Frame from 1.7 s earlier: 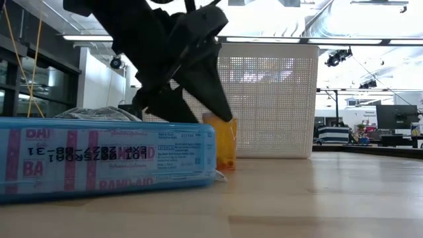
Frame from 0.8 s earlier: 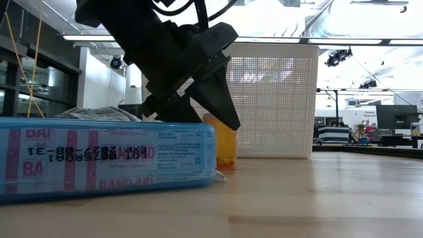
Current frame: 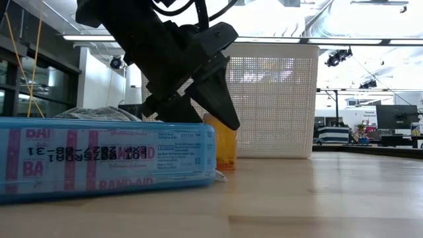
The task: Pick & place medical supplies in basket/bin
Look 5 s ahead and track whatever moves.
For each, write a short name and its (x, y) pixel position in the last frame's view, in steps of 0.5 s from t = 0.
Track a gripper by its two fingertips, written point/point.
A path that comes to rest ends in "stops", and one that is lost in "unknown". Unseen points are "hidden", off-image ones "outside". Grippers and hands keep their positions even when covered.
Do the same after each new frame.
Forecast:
orange pill bottle: (219, 142) (220, 142) (233, 123) (257, 61) hidden hidden hidden (211, 25) (212, 46) hidden hidden
robot's left gripper: (210, 141)/(240, 129) (215, 139)/(239, 128) (223, 132)/(249, 117) (249, 67)/(275, 42) outside outside outside (203, 25)/(215, 15) (215, 65)/(227, 56) (218, 91)/(230, 84) (222, 103)/(234, 96)

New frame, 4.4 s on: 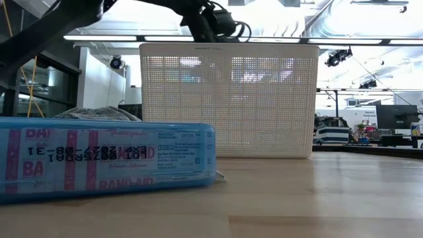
robot's left gripper: (217, 90)/(229, 82) (221, 100)/(233, 93) (226, 119)/(238, 112) (232, 121)/(245, 115) (231, 120)/(244, 116) (234, 119)/(246, 114) (233, 120)/(249, 113) (239, 112)/(256, 100) (243, 61)/(255, 40) outside outside

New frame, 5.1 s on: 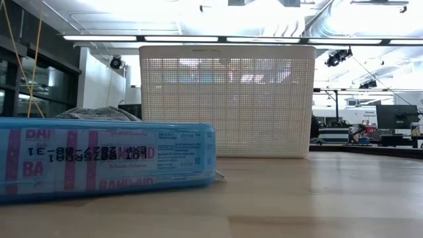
robot's left gripper: outside outside outside (54, 69)/(70, 56) outside outside outside outside outside outside outside
robot's right gripper: outside outside outside outside/(348, 9) (287, 41)/(292, 53) (250, 43)/(254, 55) (252, 52)/(257, 64) (248, 70)/(253, 81) (242, 80)/(247, 90) (223, 93)/(229, 104) (210, 104)/(216, 116)

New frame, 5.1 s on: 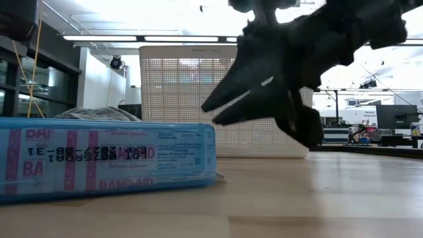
blue first aid kit: (100, 159) (98, 159) (84, 158) (56, 158) (57, 158) (61, 161) (72, 162) (84, 162) stops
robot's left gripper: outside outside outside outside outside outside outside outside/(23, 132) outside/(18, 135) outside/(12, 137) outside/(12, 137)
robot's right gripper: (204, 109)/(211, 120) (201, 117)/(208, 127) (175, 134)/(182, 145) (162, 130)/(170, 142) (160, 127)/(168, 139) (159, 124)/(167, 137) (151, 111)/(159, 125) (137, 85)/(143, 100) (144, 95)/(150, 110) (189, 99)/(195, 110) (199, 119)/(205, 128)

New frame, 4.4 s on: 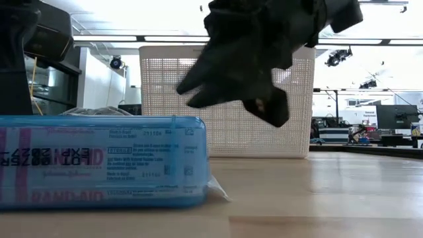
blue first aid kit: (86, 163) (86, 163) (86, 163) (86, 163) (86, 163) (87, 163) (88, 163) (81, 156) (74, 149) (68, 126) (63, 103)
robot's left gripper: outside/(12, 137) outside/(12, 137) outside/(13, 137) outside/(12, 137) outside/(12, 137) outside/(10, 133) outside/(4, 132) outside/(4, 131) outside outside outside
robot's right gripper: (178, 90)/(184, 103) (200, 118)/(206, 127) (194, 115)/(201, 125) (199, 118)/(209, 137) (238, 145)/(234, 155) (225, 147)/(219, 148) (218, 141)/(208, 143) (214, 167)/(205, 167) (182, 132)/(178, 138) (171, 111)/(168, 120) (157, 85)/(156, 97)

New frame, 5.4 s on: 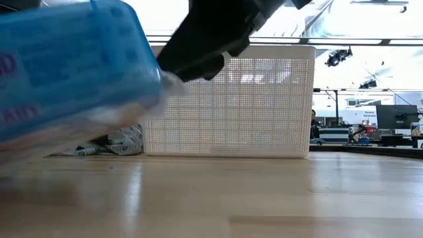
blue first aid kit: (58, 85) (72, 85) (83, 84) (81, 84) (80, 86) stops
robot's left gripper: outside (49, 158)/(73, 129) (57, 160)/(79, 131) (51, 161)/(72, 130) (42, 164)/(62, 133) outside outside outside outside outside outside
robot's right gripper: (148, 65)/(148, 79) outside/(107, 9) outside/(114, 22) outside/(115, 25) outside/(117, 9) outside outside outside outside outside outside

